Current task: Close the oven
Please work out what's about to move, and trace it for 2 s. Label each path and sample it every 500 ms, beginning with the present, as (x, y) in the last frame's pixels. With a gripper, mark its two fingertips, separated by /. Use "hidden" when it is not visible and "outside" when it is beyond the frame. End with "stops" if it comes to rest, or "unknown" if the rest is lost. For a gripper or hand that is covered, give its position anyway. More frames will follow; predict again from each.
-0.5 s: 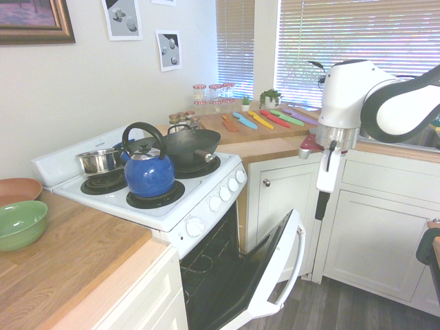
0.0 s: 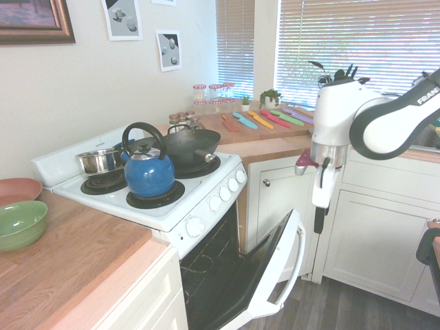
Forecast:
robot gripper: (317, 233)/(319, 232) (305, 270)/(307, 268) (293, 278)/(295, 276) (285, 282)/(287, 279) (278, 285)/(280, 283)

